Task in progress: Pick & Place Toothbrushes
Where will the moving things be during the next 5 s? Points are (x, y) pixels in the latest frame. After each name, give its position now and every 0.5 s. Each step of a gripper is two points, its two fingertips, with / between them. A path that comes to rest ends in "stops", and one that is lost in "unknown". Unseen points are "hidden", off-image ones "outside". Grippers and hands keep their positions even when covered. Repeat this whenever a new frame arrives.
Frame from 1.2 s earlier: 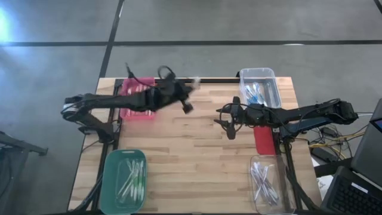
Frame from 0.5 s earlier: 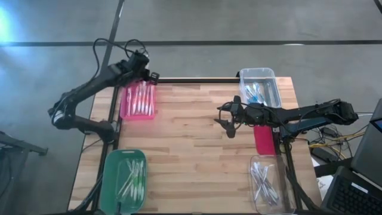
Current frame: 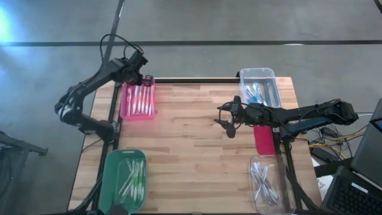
pink and white toothbrush: (133, 85) (132, 98) (130, 102) stops
robot's left gripper: (137, 81)/(138, 81) (137, 90)/(138, 90) (132, 94)/(133, 94) (132, 93)/(134, 94) (131, 93)/(134, 94) (156, 84)/(157, 85) (184, 134)/(184, 134) (161, 134)/(161, 134) (155, 131)/(155, 131) (149, 126)/(149, 126) (149, 126)/(149, 126)
robot's right gripper: (214, 120)/(216, 109) (214, 121)/(217, 110) (215, 122)/(218, 111) (215, 121)/(218, 111) (215, 120)/(218, 112) (213, 116)/(215, 109) (208, 124)/(208, 121) (215, 131)/(215, 131) (227, 129)/(227, 129) (237, 125)/(237, 125) (237, 124)/(237, 124)

